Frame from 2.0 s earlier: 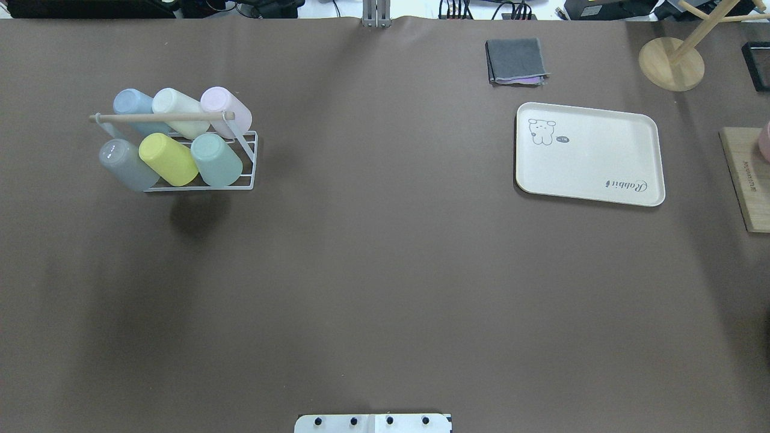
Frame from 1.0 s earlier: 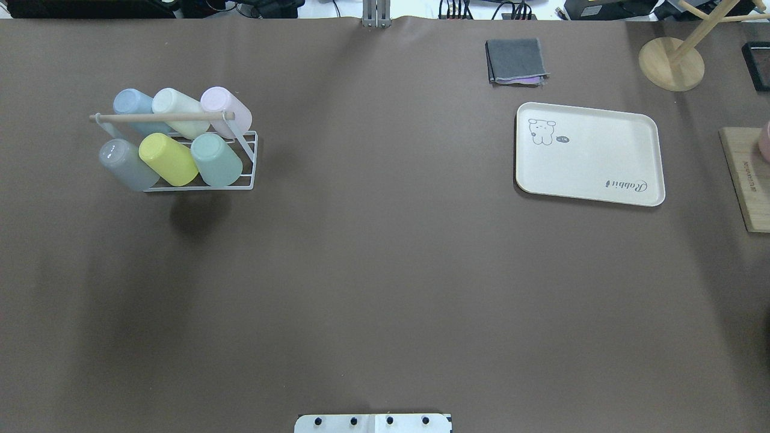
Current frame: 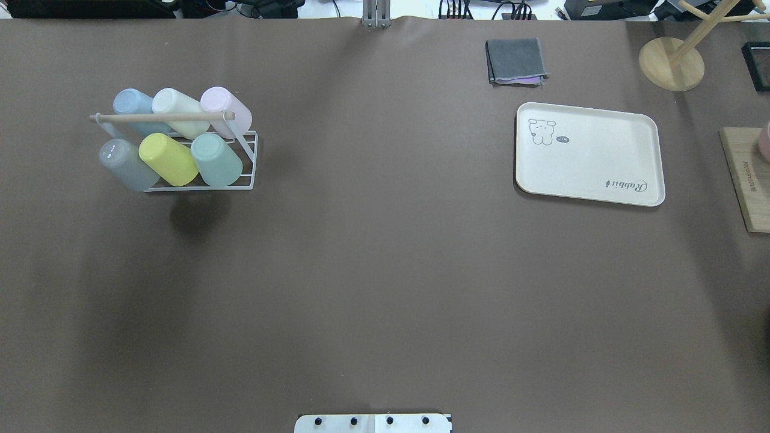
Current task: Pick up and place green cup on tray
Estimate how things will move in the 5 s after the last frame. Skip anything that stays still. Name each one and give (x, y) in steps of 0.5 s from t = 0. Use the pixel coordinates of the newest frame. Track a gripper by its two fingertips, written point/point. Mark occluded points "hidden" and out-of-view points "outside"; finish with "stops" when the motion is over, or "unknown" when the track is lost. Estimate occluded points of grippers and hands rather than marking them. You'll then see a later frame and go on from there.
robot's left gripper: outside outside outside outside/(1, 153) (3, 138)/(44, 166) (37, 110)/(67, 154) (88, 115)/(109, 166) (136, 128)/(141, 185) (183, 157)/(176, 210) (206, 163)/(187, 212) (227, 153)/(196, 194)
robot's right gripper: outside outside outside outside (721, 149)/(767, 157) (703, 153)/(745, 161) (671, 163)/(711, 169) (656, 174)/(696, 177) (652, 174)/(690, 176) (649, 170)/(678, 171) (648, 168)/(671, 169)

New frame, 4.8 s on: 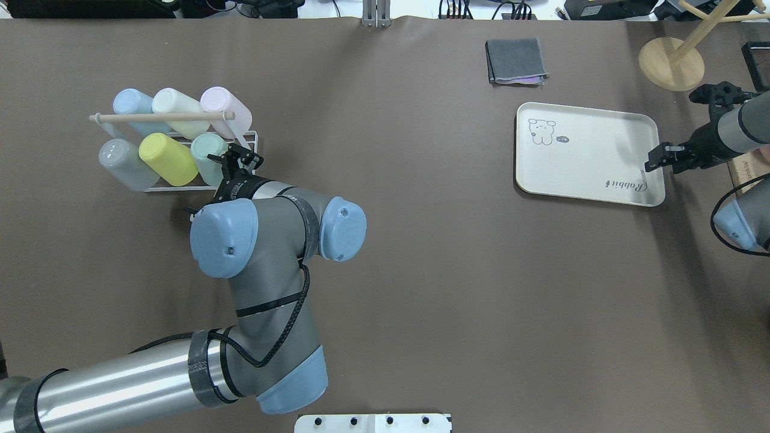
white rectangular tray: (590, 154) (590, 154) (590, 154) (590, 154) (586, 156) (574, 150) (555, 135) (514, 136) (462, 158) (437, 172) (412, 174)
robot's left gripper: (218, 155)/(190, 199) (239, 160)/(205, 198) (242, 163)/(207, 196) (242, 165)/(206, 195) (236, 163)/(203, 193) (223, 160)/(191, 190) (224, 154)/(190, 187) (227, 150)/(193, 183) (234, 148)/(200, 181) (220, 146)/(187, 179) (209, 144)/(179, 174)
robot's right gripper: (647, 168)/(673, 170) (650, 169)/(668, 169) (650, 168)/(668, 169) (652, 168)/(668, 169) (657, 167)/(660, 167) (646, 156)/(648, 156) (630, 138)/(632, 138) (596, 137)/(598, 137) (537, 162)/(539, 162) (512, 173)/(514, 173) (481, 176)/(483, 176)

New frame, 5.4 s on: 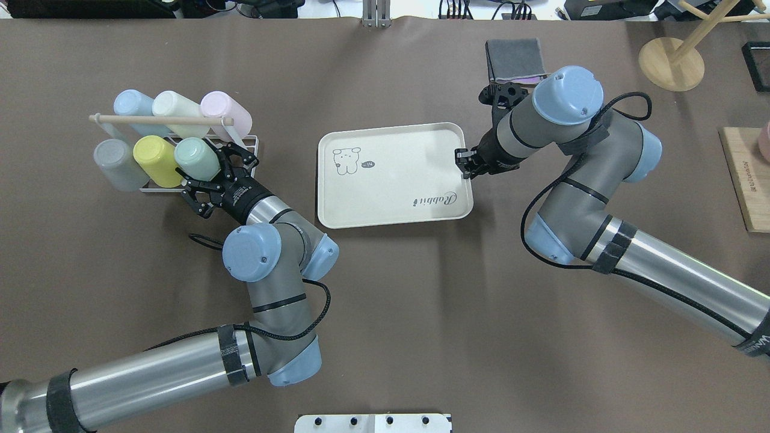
green cup: (199, 160) (192, 151) (186, 142) (194, 151) (225, 166) (279, 167) hidden hidden (380, 154) (378, 163) (375, 162)
white rectangular tray: (395, 176) (386, 180) (378, 184) stops
robot's left gripper: (204, 144)/(179, 169) (194, 135)/(168, 160) (189, 124)/(161, 151) (194, 128)/(171, 162) (234, 148)/(236, 186) (294, 144)/(316, 172) (355, 137)/(384, 153) (361, 130)/(393, 140) (363, 148)/(396, 155) (361, 161)/(393, 163) (358, 158)/(390, 158)
robot's right gripper: (468, 177)/(470, 177) (455, 184)/(457, 184) (450, 188)/(454, 188) (454, 174)/(480, 177) (505, 137)/(547, 144) (559, 135)/(606, 135) (645, 146)/(697, 141) (722, 137)/outside outside outside outside

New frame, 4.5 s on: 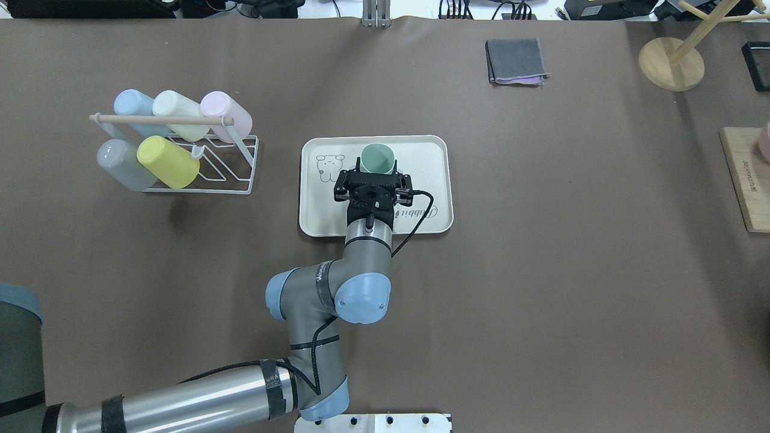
robot's left gripper: (361, 161)/(393, 163) (358, 158)/(390, 158) (358, 159)/(389, 159) (361, 159)/(392, 159) (362, 160)/(392, 160) (355, 165)/(397, 165) (345, 159)/(390, 158) (351, 152)/(398, 153) (351, 90)/(398, 106) (266, 36)/(312, 58) (93, 19)/(143, 40)

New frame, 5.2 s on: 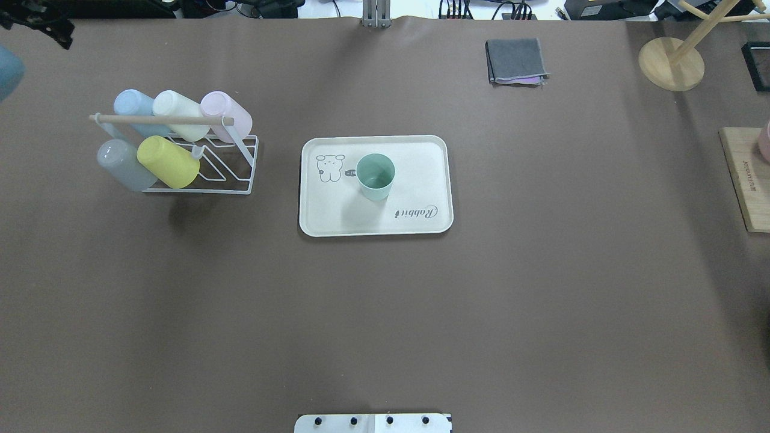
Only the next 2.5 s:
robot's left gripper: (11, 29)/(65, 47) outside outside outside outside outside

